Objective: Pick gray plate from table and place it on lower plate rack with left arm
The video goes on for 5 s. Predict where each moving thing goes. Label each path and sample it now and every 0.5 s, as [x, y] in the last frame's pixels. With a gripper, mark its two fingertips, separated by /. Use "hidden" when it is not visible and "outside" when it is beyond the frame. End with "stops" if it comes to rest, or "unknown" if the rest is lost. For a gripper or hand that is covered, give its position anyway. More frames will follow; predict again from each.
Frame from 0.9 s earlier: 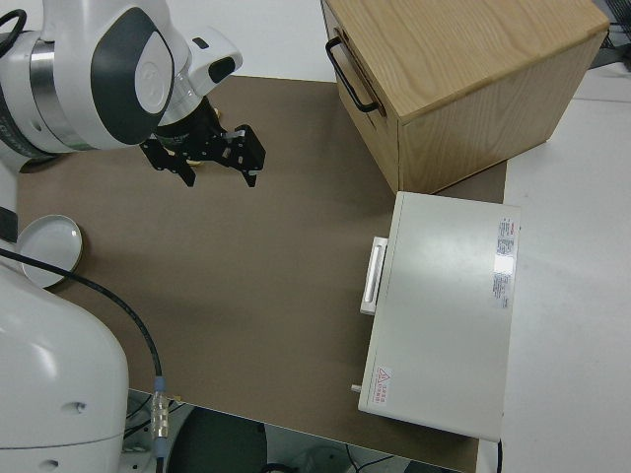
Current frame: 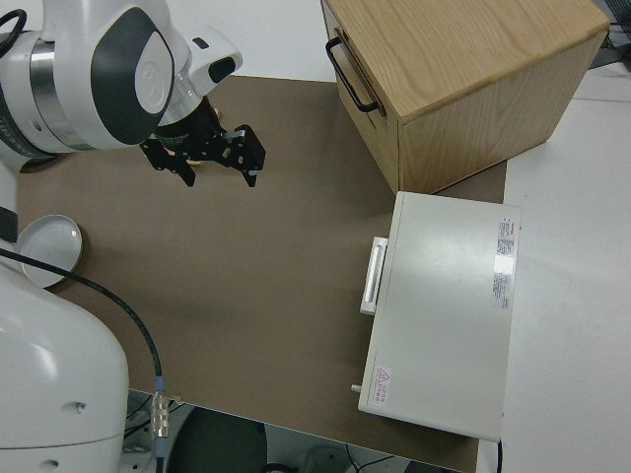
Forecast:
gray plate: [48, 251] [48, 251] [48, 251] [48, 251] [48, 251] [50, 251] [41, 243] [27, 233] [14, 222] hidden hidden
left gripper: outside outside outside [28, 243]/[0, 262] [32, 248]/[5, 267] [25, 251]/[14, 260] outside outside outside outside outside

